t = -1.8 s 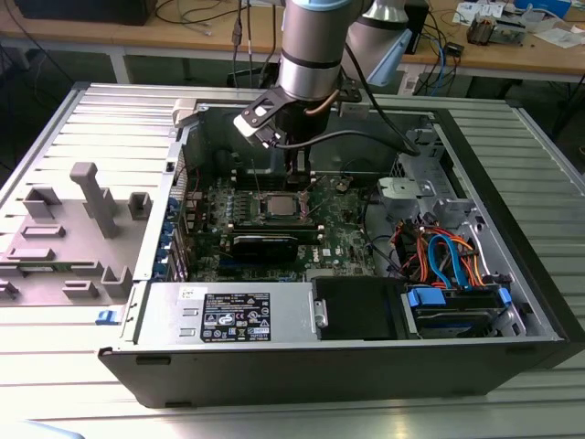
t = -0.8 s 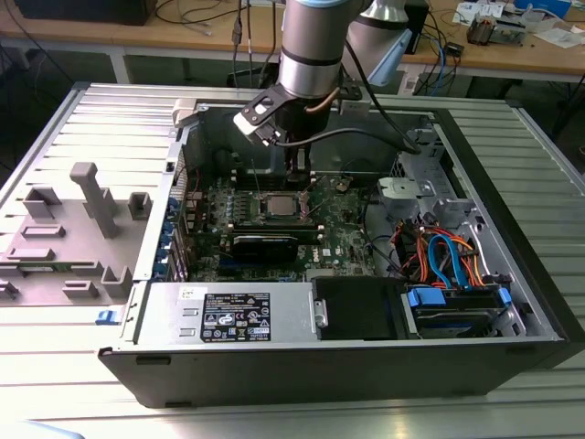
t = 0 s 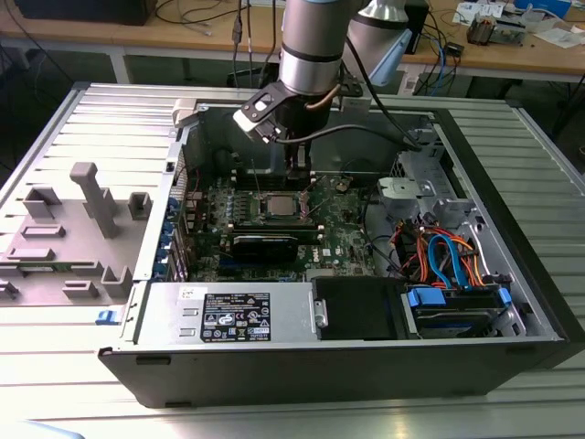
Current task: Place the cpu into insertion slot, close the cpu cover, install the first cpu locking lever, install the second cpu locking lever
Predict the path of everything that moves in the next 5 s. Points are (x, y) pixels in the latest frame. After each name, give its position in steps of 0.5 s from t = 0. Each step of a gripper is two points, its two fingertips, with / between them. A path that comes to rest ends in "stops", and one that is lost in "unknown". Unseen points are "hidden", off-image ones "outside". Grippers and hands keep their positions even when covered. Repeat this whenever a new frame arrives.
gripper: (291, 187)/(291, 187) (291, 186)/(291, 186) (291, 184)/(291, 184) (291, 183)/(291, 182) (291, 181)/(291, 181) (291, 180)/(291, 180) (292, 178)/(292, 178) (292, 176)/(292, 176) (292, 173)/(292, 172) (293, 165)/(293, 165) (294, 162)/(294, 161)

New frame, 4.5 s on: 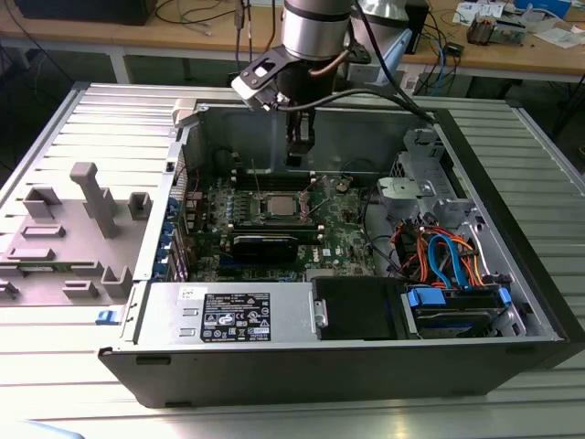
gripper: (293, 165)/(293, 165) (294, 162)/(294, 161) (294, 162)/(294, 161) (298, 163)/(298, 162) (307, 164)/(307, 164) (314, 166)/(314, 166) (318, 169)/(318, 168) (327, 172)/(327, 172) (333, 176)/(333, 175) (337, 179)/(337, 179) (341, 182)/(341, 182)

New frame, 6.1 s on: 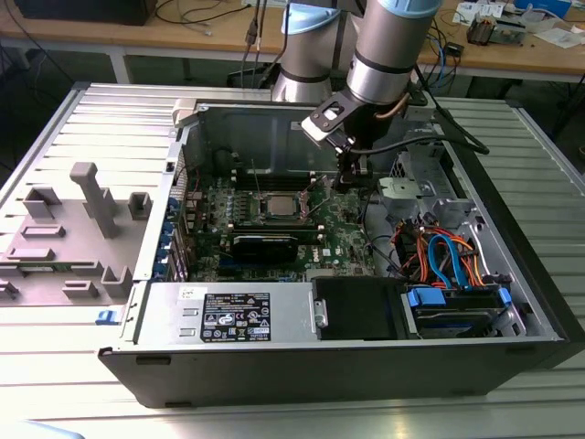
metal CPU socket cover: (316, 196) (316, 195) (315, 195) (313, 194) (312, 193) (310, 192) (307, 192) (304, 191) (303, 191) (294, 197) (283, 204)
gripper: (341, 190)/(341, 189) (338, 190)/(338, 189) (336, 190)/(336, 189) (333, 190)/(333, 189) (330, 190)/(330, 189) (327, 190)/(327, 189) (322, 190)/(322, 189) (319, 189)/(319, 189) (316, 189)/(316, 189) (311, 189)/(311, 189) (307, 190)/(307, 190)

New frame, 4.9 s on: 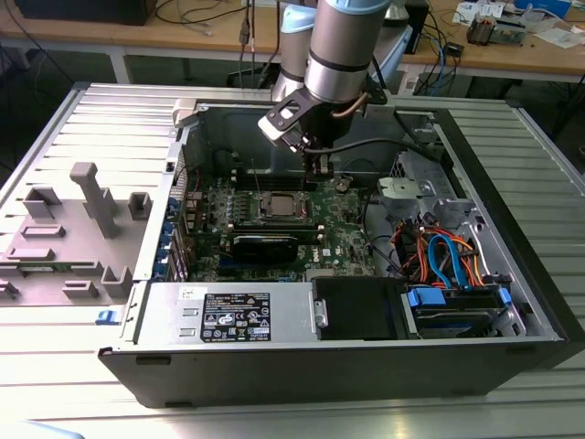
gripper: (308, 190)/(308, 189) (303, 192)/(303, 192) (297, 196)/(297, 196) (284, 200)/(284, 200) (278, 204)/(278, 204) (274, 207)/(274, 207) (273, 208)/(273, 207) (273, 203)/(273, 203) (275, 198)/(275, 198) stops

